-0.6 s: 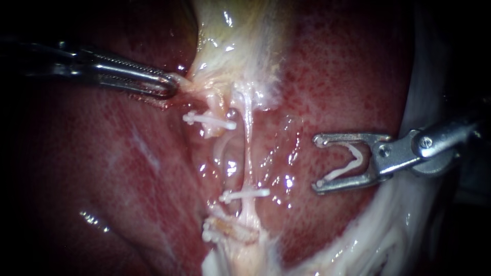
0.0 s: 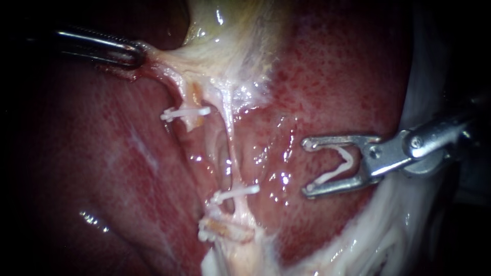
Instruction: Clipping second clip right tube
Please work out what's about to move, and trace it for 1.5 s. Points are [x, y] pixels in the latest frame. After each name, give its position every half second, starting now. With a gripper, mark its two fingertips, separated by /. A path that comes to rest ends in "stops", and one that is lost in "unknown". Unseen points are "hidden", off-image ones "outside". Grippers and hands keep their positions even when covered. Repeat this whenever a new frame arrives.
white surgical clip: [331, 165] [289, 168] [249, 176] [239, 191]
right gripper: [304, 143]/[305, 192] [265, 152]/[261, 192] [226, 163]/[223, 199] [211, 183]/[218, 212]

